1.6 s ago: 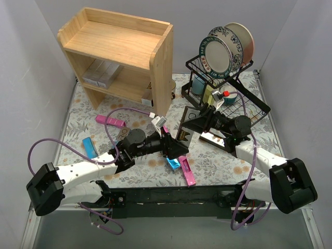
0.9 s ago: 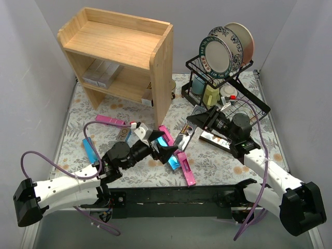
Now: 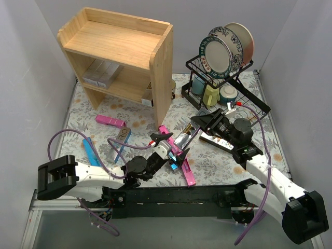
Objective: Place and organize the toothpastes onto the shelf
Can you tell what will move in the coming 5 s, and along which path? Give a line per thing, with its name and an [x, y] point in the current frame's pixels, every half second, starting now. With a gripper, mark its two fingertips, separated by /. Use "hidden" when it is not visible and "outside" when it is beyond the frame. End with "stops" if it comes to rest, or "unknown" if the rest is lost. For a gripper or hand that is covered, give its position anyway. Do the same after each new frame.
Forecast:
dark brown and silver toothpaste box: [191, 129] [191, 129] [190, 130] [189, 130] [160, 128] [130, 121] [122, 113] [127, 102] [132, 92] [138, 84] [140, 84]
robot's left gripper: [174, 133]/[190, 148] [178, 132]/[193, 145] [180, 135]/[191, 143] [177, 136]/[185, 142] [149, 139]/[158, 142] [118, 132]/[128, 131] [116, 124]/[128, 125] [119, 108]/[130, 110] [122, 95]/[131, 96] [130, 91]/[139, 93] [129, 89]/[142, 91]
robot's right gripper: [192, 117]/[194, 120] [192, 119]/[194, 122] [192, 118]/[194, 122] [191, 118]/[195, 124] [193, 121]/[202, 124] [203, 119]/[216, 122] [204, 119]/[218, 121] [204, 120]/[218, 121] stops

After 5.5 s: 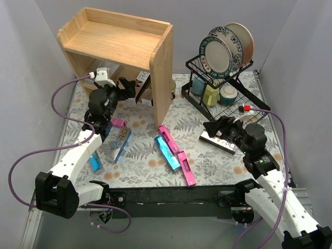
dark brown and silver toothpaste box: [218, 143] [218, 143] [218, 143] [218, 143] [218, 143] [218, 143] [218, 143] [218, 143] [215, 143] [208, 146] [202, 150]
robot's left gripper: [118, 82]/[134, 81] [126, 86]/[137, 84] [135, 86]/[141, 85] [138, 85]/[144, 84] [138, 85]/[147, 84] [124, 82]/[141, 82] [103, 108]/[122, 109] [99, 115]/[119, 116] [101, 115]/[121, 117] [102, 115]/[122, 117] [104, 115]/[123, 118]
robot's right gripper: [204, 122]/[218, 121] [204, 123]/[218, 122] [204, 123]/[218, 122] [204, 124]/[217, 122] [204, 124]/[217, 122] [204, 123]/[219, 121] [203, 127]/[219, 127] [201, 134]/[217, 132] [202, 138]/[217, 136] [187, 148]/[201, 142] [192, 152]/[208, 149]

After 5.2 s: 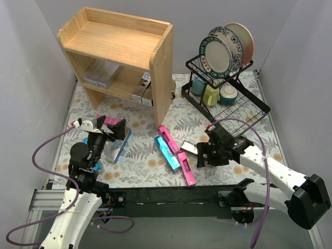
dark brown and silver toothpaste box: [200, 151] [200, 144] [195, 133] [194, 134] [195, 134] [195, 134] [195, 134] [194, 134] [191, 133] [178, 128] [149, 130]
robot's left gripper: [105, 115]/[125, 118] [109, 116]/[128, 120] [119, 117]/[136, 125] [123, 118]/[139, 127] [156, 125]/[171, 135] [178, 127]/[194, 136] [179, 134]/[195, 143] [183, 139]/[195, 145] [181, 141]/[189, 144] [166, 139]/[175, 141] [138, 145]/[148, 146]
robot's right gripper: [197, 166]/[213, 165] [204, 148]/[219, 151] [198, 129]/[212, 133] [194, 122]/[210, 127] [202, 119]/[218, 121] [216, 119]/[234, 121] [220, 122]/[238, 124] stops

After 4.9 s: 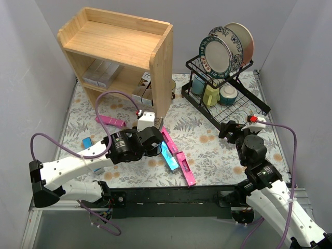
dark brown and silver toothpaste box: [143, 87] [143, 87] [143, 87] [143, 87] [145, 83] [147, 81] stops
dark brown and silver toothpaste box: [155, 132] [139, 116] [125, 97] [122, 84] [128, 79] [135, 79] [135, 79] stops
robot's left gripper: [145, 145]/[155, 146] [118, 137]/[128, 135] [114, 112]/[124, 112] [113, 96]/[122, 97] [122, 85]/[130, 86] [121, 87]/[134, 88] [120, 87]/[131, 86] [126, 85]/[134, 84] [129, 82]/[135, 81] [131, 79]/[136, 78] [133, 78]/[138, 77]

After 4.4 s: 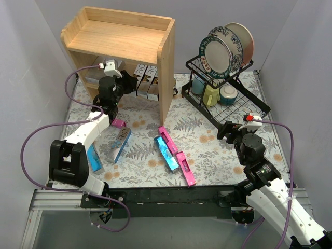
blue and silver toothpaste box: [119, 145] [119, 145] [119, 145] [119, 145] [119, 145] [119, 145] [119, 145] [129, 146] [134, 145] [134, 144] [132, 140]
robot's left gripper: [131, 79]/[136, 78] [132, 78]/[138, 77] [134, 78]/[139, 77] [130, 79]/[141, 78] [113, 84]/[131, 81] [104, 132]/[120, 123] [108, 146]/[124, 137] [124, 150]/[141, 144] [127, 154]/[143, 147] [131, 156]/[141, 152] [127, 155]/[136, 150]
robot's right gripper: [220, 124]/[238, 125] [220, 124]/[237, 125] [219, 124]/[237, 125] [219, 124]/[237, 125] [219, 124]/[237, 125] [216, 125]/[233, 125] [214, 125]/[231, 125] stops

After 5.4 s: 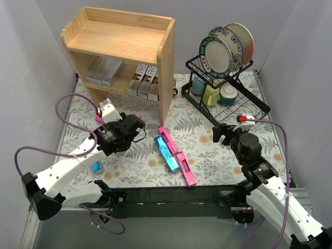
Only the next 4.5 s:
blue and silver toothpaste box: [122, 125] [102, 68] [84, 19] [82, 21] [87, 29] [89, 34] [88, 33] [85, 30] stops
robot's left gripper: [119, 134]/[128, 128] [82, 84]/[94, 78] [81, 32]/[95, 30] [79, 41]/[91, 39] [78, 45]/[95, 43] [73, 49]/[92, 46] [74, 47]/[87, 45] [65, 44]/[83, 41] [59, 43]/[80, 38] [60, 45]/[77, 38]

